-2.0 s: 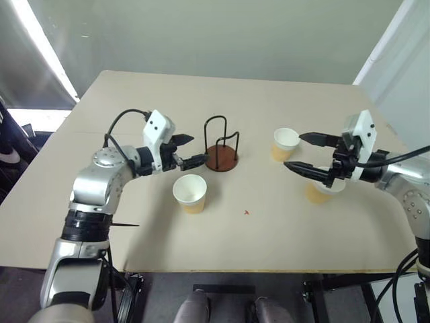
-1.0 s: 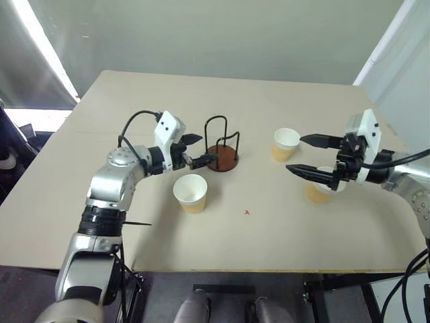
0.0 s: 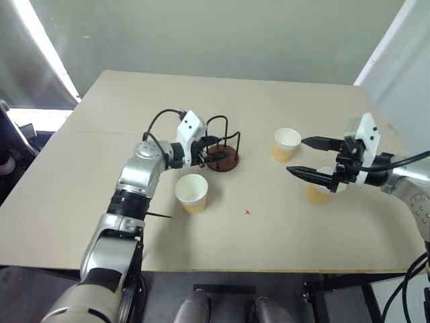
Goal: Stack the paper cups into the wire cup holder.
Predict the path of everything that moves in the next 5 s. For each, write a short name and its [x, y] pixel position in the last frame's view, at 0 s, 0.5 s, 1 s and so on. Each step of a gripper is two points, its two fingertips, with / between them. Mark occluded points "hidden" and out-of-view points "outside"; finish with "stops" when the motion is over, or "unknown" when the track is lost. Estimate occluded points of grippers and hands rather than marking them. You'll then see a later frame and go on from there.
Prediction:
wire cup holder with wooden base: [222, 146] [230, 148] [243, 151] [249, 170] [255, 190] [259, 201] stops
left gripper: [220, 139]/[232, 153] [231, 143]/[237, 152] [245, 147]/[247, 151] [251, 169]/[252, 176] [256, 192]/[257, 201] [258, 198]/[260, 220] [251, 178]/[253, 209] [228, 140]/[238, 167] [209, 128]/[222, 152] stops
right gripper: [301, 141]/[286, 168] [304, 138]/[289, 166] [313, 137]/[297, 166] [321, 137]/[304, 167] [329, 138]/[311, 169] [334, 139]/[316, 170] [333, 139]/[314, 170] [319, 139]/[304, 169] [296, 132]/[288, 162] [289, 135]/[286, 162] [286, 140]/[283, 160]

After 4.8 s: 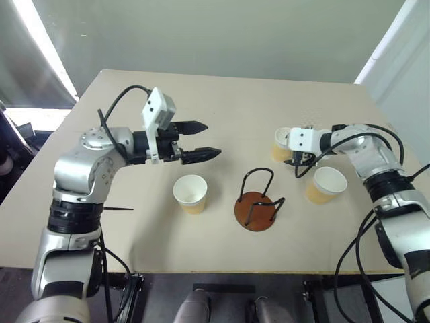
yellow and white paper cup: [285, 144] [288, 144] [287, 139] [283, 155] [279, 174] [271, 185] [264, 196] stops
yellow and white paper cup: [325, 185] [325, 185] [325, 185] [325, 185] [325, 185] [325, 185] [325, 185] [325, 185] [323, 183] [319, 163] [296, 157]
left gripper: [209, 127]/[222, 151] [211, 130]/[223, 154] [217, 138]/[225, 166] [221, 143]/[226, 174] [223, 144]/[228, 176] [228, 144]/[231, 178] [232, 144]/[234, 179] [231, 144]/[234, 180] [230, 144]/[233, 180] [229, 145]/[231, 181] [223, 152]/[223, 187]
right gripper: [286, 137]/[283, 161] [287, 146]/[284, 157] [290, 146]/[284, 155] [288, 163]/[281, 173] [291, 177]/[286, 190] [302, 173]/[300, 195] [312, 169]/[313, 199] [321, 174]/[325, 204] [323, 183]/[324, 200] [321, 172]/[318, 178] [301, 167]/[297, 175]

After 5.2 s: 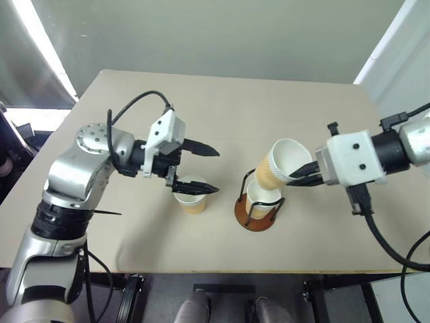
yellow and white paper cup: [283, 164] [278, 177] [264, 194] stops
yellow and white paper cup: [191, 194] [191, 194] [191, 194] [191, 194] [191, 194] [191, 194] [191, 194] [191, 191] [204, 174] [228, 152] [252, 139]
left gripper: [220, 155]/[220, 190] [222, 153]/[222, 188] [222, 153]/[224, 187] [213, 155]/[214, 191] [203, 164]/[204, 202] [193, 174]/[195, 211] [189, 185]/[192, 220] [193, 187]/[197, 215] [207, 181]/[212, 189] [229, 156]/[235, 166] [251, 140]/[257, 153]
right gripper: [288, 176]/[285, 184] [284, 187]/[282, 195] [272, 173]/[284, 208] [270, 149]/[275, 186] [281, 146]/[285, 183] [284, 149]/[290, 186] [284, 147]/[290, 185] [285, 148]/[291, 184] [292, 146]/[296, 181] [301, 147]/[302, 181] [314, 147]/[312, 180]

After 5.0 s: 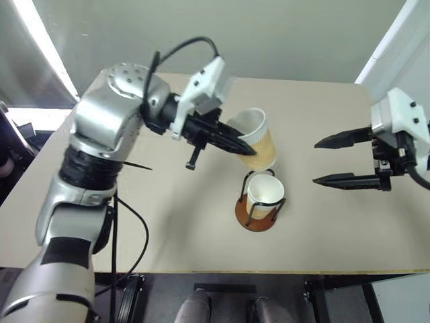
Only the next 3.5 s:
yellow and white paper cup: [252, 139] [269, 156] [265, 168] [264, 179] [265, 188] stops
left gripper: [251, 140]/[257, 153] [268, 156]/[273, 170] [265, 168]/[269, 181] [265, 182]/[263, 196] [275, 146]/[269, 181] [193, 108]/[213, 127] [137, 121]/[165, 127] [112, 141]/[141, 140]
right gripper: [314, 147]/[312, 180] [322, 145]/[318, 181] [322, 130]/[318, 169] [323, 128]/[318, 166] [319, 132]/[314, 169] [312, 115]/[301, 141] [324, 125]/[305, 133] [335, 139]/[315, 141]

